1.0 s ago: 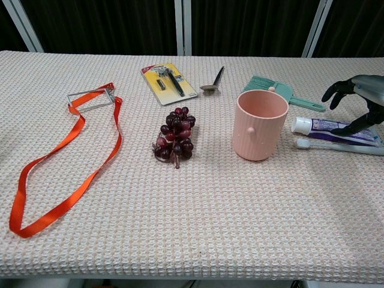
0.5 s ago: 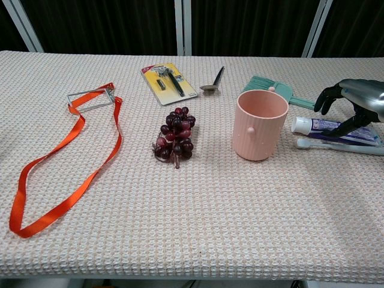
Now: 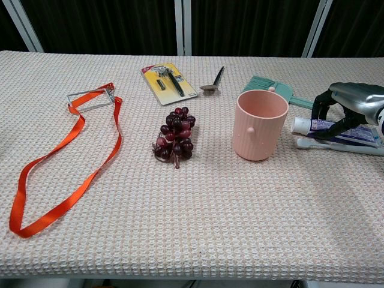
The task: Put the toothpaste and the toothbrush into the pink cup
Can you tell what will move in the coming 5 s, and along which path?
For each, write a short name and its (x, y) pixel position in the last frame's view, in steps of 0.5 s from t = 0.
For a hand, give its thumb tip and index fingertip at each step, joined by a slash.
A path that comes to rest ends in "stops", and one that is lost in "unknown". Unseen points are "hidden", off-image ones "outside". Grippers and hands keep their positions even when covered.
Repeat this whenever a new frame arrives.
purple toothpaste tube with white cap: (335, 131) (337, 106) (317, 10) (266, 44) (258, 83) (250, 101) (250, 109) stops
right robot hand: (308, 136)/(314, 122) (320, 102)/(326, 90) outside (263, 25)/(273, 10) (253, 73)/(262, 59) (250, 95)/(262, 69) (249, 106)/(254, 72) (254, 109)/(256, 82) (288, 84)/(291, 47) (350, 114)/(346, 87) (367, 146)/(361, 127)

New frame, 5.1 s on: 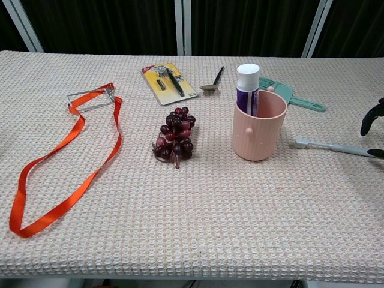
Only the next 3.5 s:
light blue toothbrush: (342, 149) (342, 149) (342, 149) (342, 147) (360, 104) (344, 37) (304, 39) (270, 85)
right robot hand: (368, 152)/(362, 134) (349, 154)/(345, 141) (343, 153)/(341, 144) (341, 150)/(341, 143) (362, 110)/(362, 102) (344, 46)/(341, 33) (303, 40)/(302, 16) (271, 73)/(274, 33)

